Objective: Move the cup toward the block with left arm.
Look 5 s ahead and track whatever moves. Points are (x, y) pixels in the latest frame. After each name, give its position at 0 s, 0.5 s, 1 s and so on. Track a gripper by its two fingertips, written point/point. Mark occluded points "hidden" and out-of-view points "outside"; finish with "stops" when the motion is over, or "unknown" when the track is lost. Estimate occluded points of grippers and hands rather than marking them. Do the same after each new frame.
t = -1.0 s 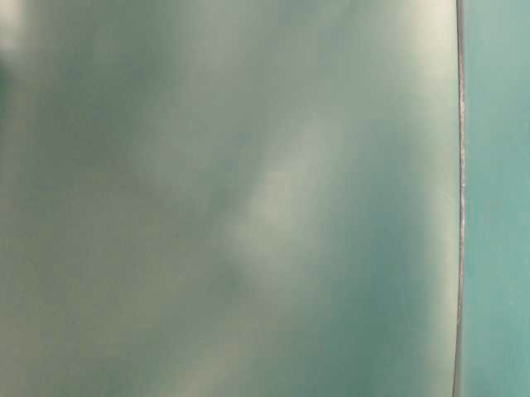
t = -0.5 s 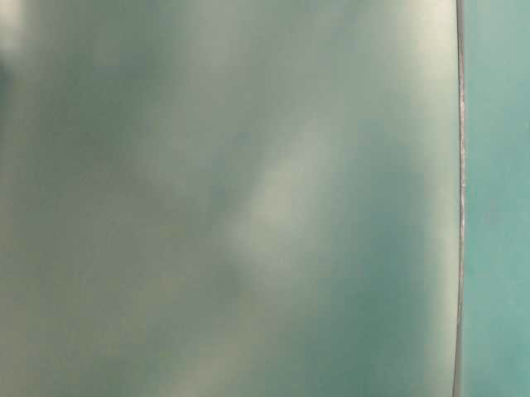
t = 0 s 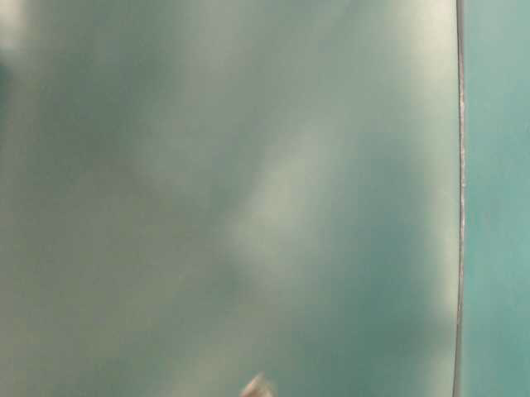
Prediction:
robot's left gripper: (234, 394)/outside (304, 192)/(303, 192) (430, 45)/(466, 0) outside outside outside outside outside outside outside (417, 2)/outside

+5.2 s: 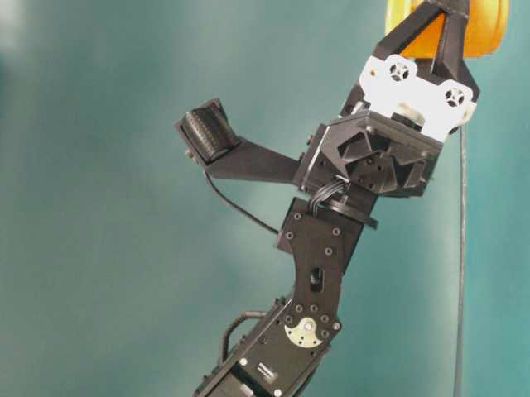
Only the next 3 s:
orange cup: (447, 15) (450, 14) (453, 13) (456, 13) stops
robot's left gripper: (418, 9)/outside (410, 6)/outside (425, 7)/outside stops

